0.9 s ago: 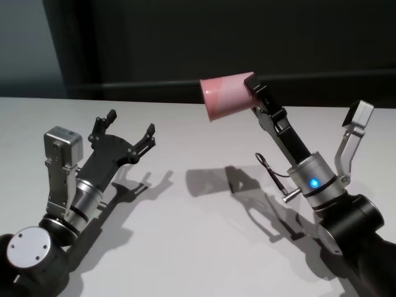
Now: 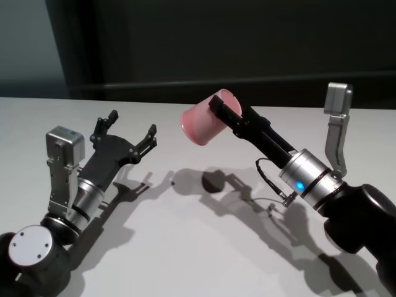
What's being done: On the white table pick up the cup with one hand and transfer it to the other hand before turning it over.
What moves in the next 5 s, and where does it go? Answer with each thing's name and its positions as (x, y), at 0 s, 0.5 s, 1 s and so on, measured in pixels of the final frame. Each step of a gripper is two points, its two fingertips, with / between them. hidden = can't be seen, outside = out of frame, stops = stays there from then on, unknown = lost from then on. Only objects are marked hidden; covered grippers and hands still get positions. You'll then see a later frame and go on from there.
pink plastic cup: (210, 118) (211, 126) (208, 145) (206, 154) (207, 161) (207, 166) (207, 169) stops
robot's right gripper: (212, 99)/(228, 100) (200, 114)/(224, 107) (195, 132)/(220, 121) (192, 141)/(216, 130) (192, 148)/(216, 138) (192, 152)/(216, 143) (191, 154)/(217, 143) (191, 147)/(223, 135) (207, 129)/(240, 117) (230, 122)/(265, 111) (248, 130)/(283, 121)

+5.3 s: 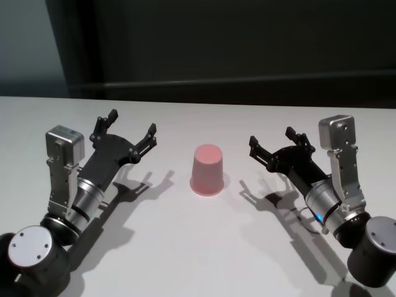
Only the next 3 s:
robot's right gripper: (252, 137)/(286, 129) (253, 143)/(287, 136) (258, 144)/(292, 139) stops

